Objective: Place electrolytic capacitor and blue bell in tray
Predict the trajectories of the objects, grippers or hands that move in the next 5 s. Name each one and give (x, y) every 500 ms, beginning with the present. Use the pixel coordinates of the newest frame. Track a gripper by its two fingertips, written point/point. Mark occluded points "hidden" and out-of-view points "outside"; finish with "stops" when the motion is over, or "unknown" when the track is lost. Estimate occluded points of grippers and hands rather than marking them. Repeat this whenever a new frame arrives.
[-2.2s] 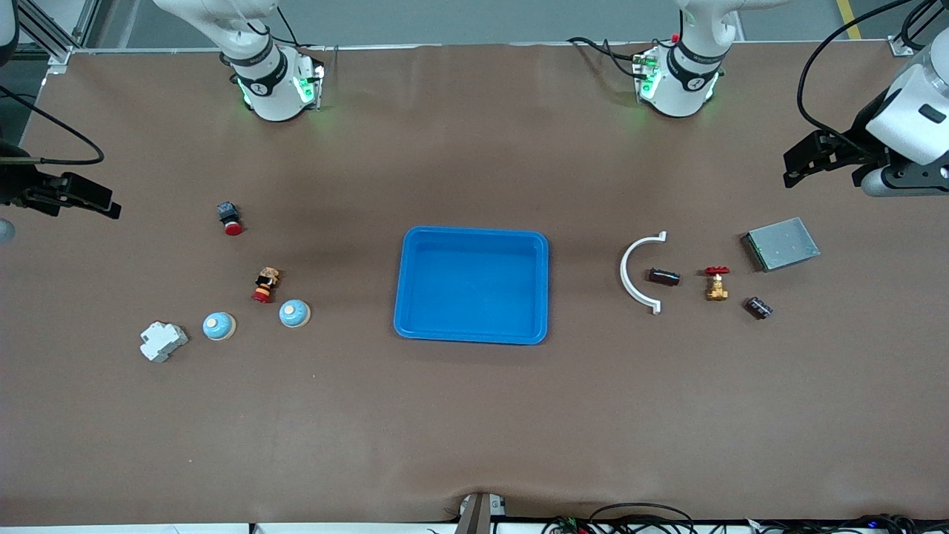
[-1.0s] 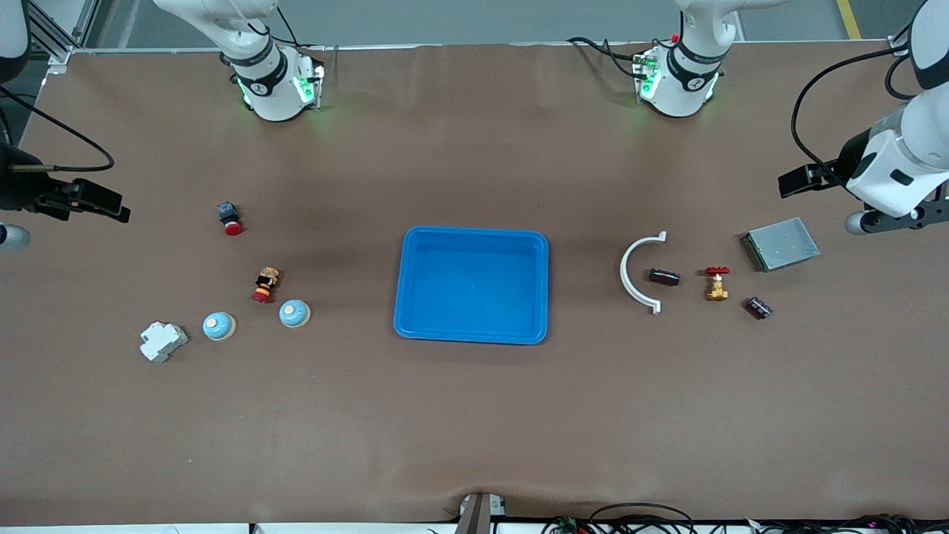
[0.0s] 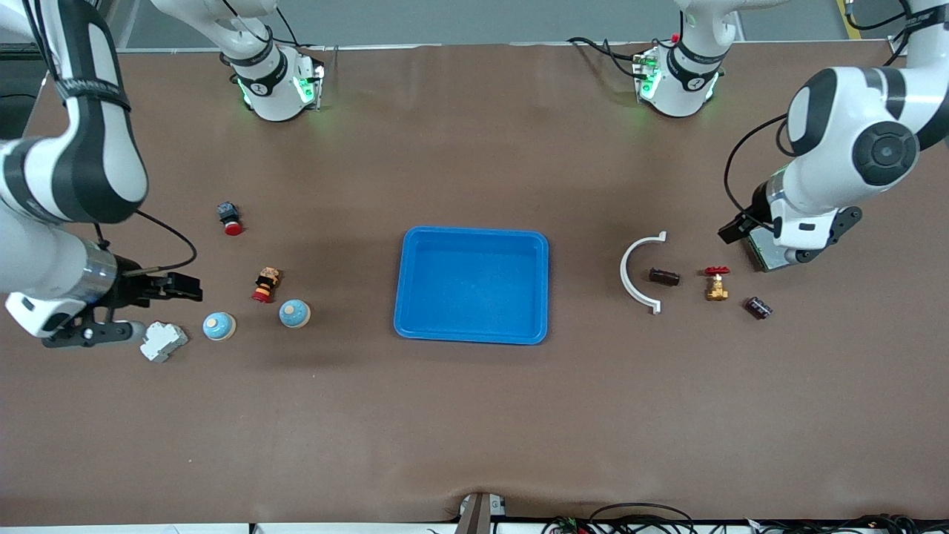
black electrolytic capacitor: (664, 276) (664, 276) (664, 276) (664, 276) (664, 276) (664, 276) (666, 276) (655, 277) (605, 272) (537, 265) (521, 266)
robot's left gripper: (724, 234)/(758, 204) (706, 254)/(722, 222) (688, 272)/(695, 242) (673, 280)/(677, 252) (666, 285)/(669, 258) (660, 283)/(663, 264) (662, 284)/(664, 272) (659, 286)/(661, 272) (603, 280)/(605, 266) (532, 269)/(535, 255) (514, 267)/(516, 254)
robot's right gripper: (152, 303)/(200, 297) (163, 332)/(205, 315) (172, 339)/(210, 317) (185, 337)/(221, 315) (191, 331)/(226, 309) (194, 335)/(229, 313) (197, 336)/(231, 314) stops

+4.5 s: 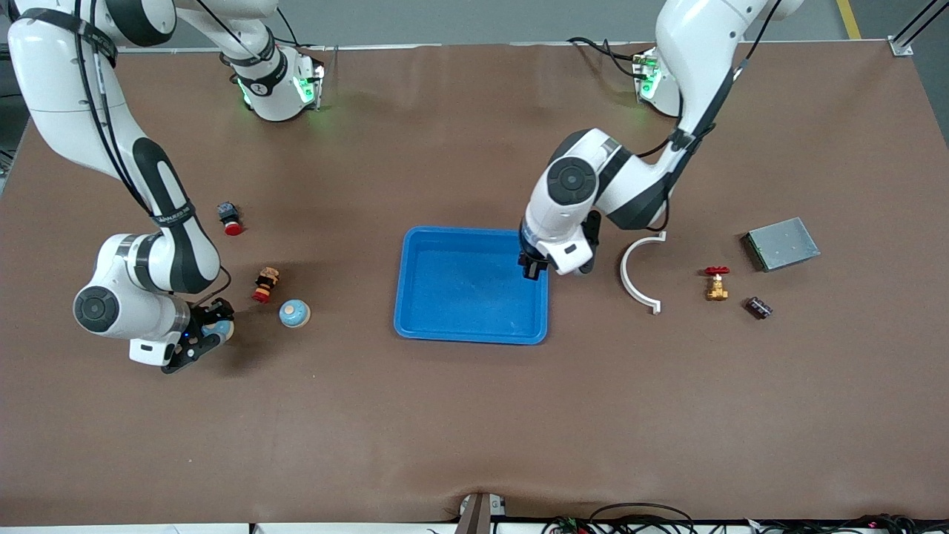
blue bell: (218, 328) (222, 321) (247, 310) (314, 292) (377, 277) (415, 271) (431, 269) (436, 267) stops
black electrolytic capacitor: (531, 264) (519, 266) stops
robot's left gripper: (528, 269)/(531, 255) (513, 267)/(515, 254) (513, 269)/(516, 256) (508, 281)/(514, 253) (543, 292)/(551, 252) (632, 306)/(646, 264) (694, 307)/(715, 268) (736, 304)/(762, 270) (743, 318)/(765, 287) (745, 320)/(765, 297) (746, 316)/(754, 306)
robot's right gripper: (205, 331)/(228, 317) (200, 330)/(224, 315) (229, 307)/(259, 298) (300, 282)/(330, 280) (370, 263)/(399, 265) (406, 262)/(432, 264) (419, 258)/(445, 259) (424, 259)/(450, 260) (426, 259)/(452, 259) (420, 259)/(457, 259) (394, 268)/(435, 269)

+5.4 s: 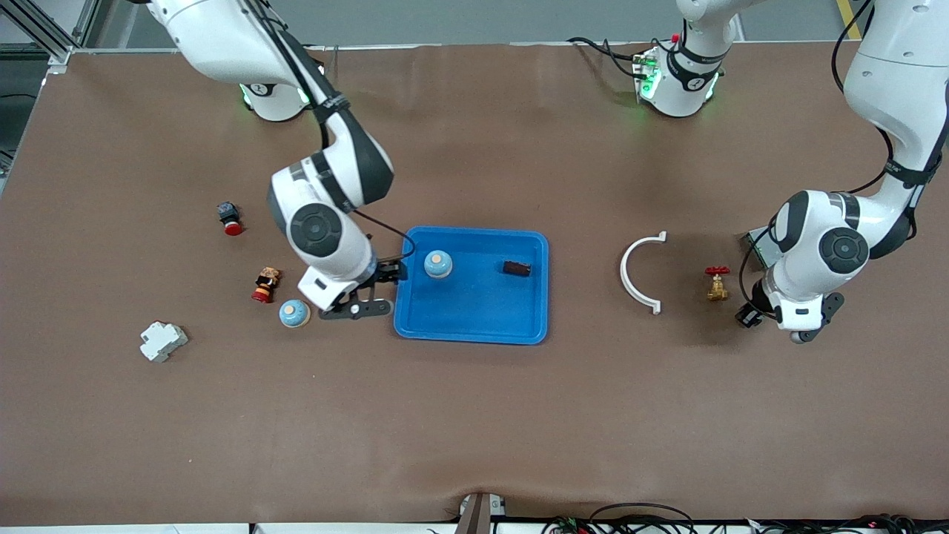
blue bell: (294, 313) hidden (294, 313) (294, 313) (294, 313) (294, 313) (294, 313) (294, 313) (303, 313) (333, 304) (385, 292)
black electrolytic capacitor: (753, 310) (732, 316) (689, 319) (637, 320) (594, 322) (559, 318) (538, 310) (525, 307) stops
robot's left gripper: (741, 318)/(750, 308) (723, 322)/(731, 311) (682, 322)/(689, 309) (629, 324)/(634, 310) (585, 328)/(588, 313) (552, 322)/(554, 307) (530, 308)/(532, 294) (516, 306)/(518, 293) (515, 312)/(517, 298) (523, 327)/(530, 290) (566, 308)/(591, 271)
robot's right gripper: (354, 282)/(397, 278) (309, 301)/(350, 289) (268, 318)/(307, 299) (270, 319)/(306, 300) (275, 318)/(310, 300) (278, 319)/(312, 301) (280, 318)/(308, 304) (281, 318)/(305, 306) (286, 314)/(311, 303) (321, 301)/(347, 295) (373, 281)/(400, 282)

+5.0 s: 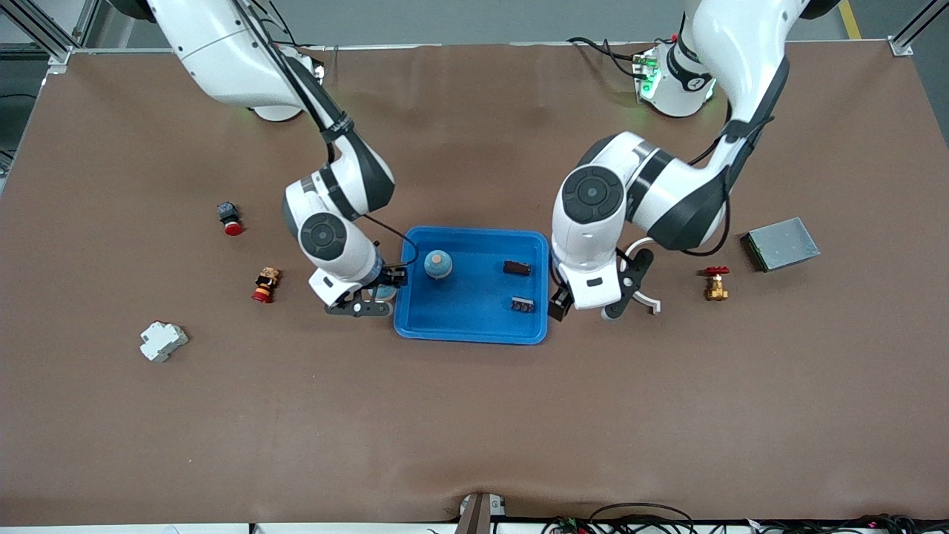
blue bell: (383, 292) (406, 290) (418, 294) (426, 298) stops
robot's left gripper: (564, 310)/(587, 272) (622, 292)/(661, 260) (691, 277)/(741, 250) (746, 272)/(803, 253) (777, 263)/(839, 249) (784, 236)/(846, 224) (813, 193)/(878, 181) (827, 175)/(894, 167) (811, 174)/(875, 169) stops
robot's right gripper: (370, 282)/(398, 283) (396, 276)/(423, 282) (404, 286)/(431, 293) (414, 289)/(441, 295) (416, 289)/(442, 296) (417, 290)/(443, 297) (413, 289)/(449, 298) (394, 253)/(436, 262) (323, 200)/(373, 204) (220, 156)/(276, 152) (114, 174)/(167, 168)

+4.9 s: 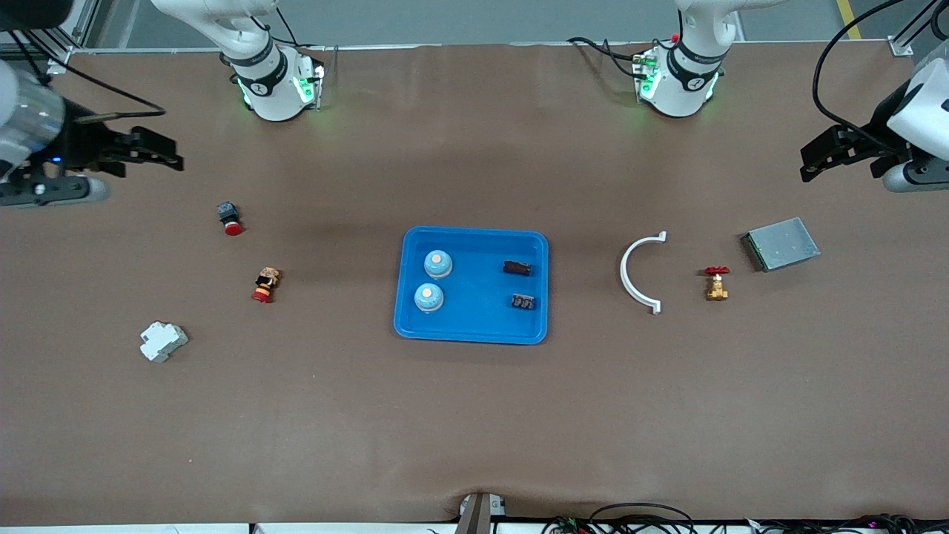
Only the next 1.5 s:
robot's right gripper: (130, 172)/(184, 165) (78, 185)/(135, 180) (33, 181)/(95, 180) (30, 183)/(93, 182)

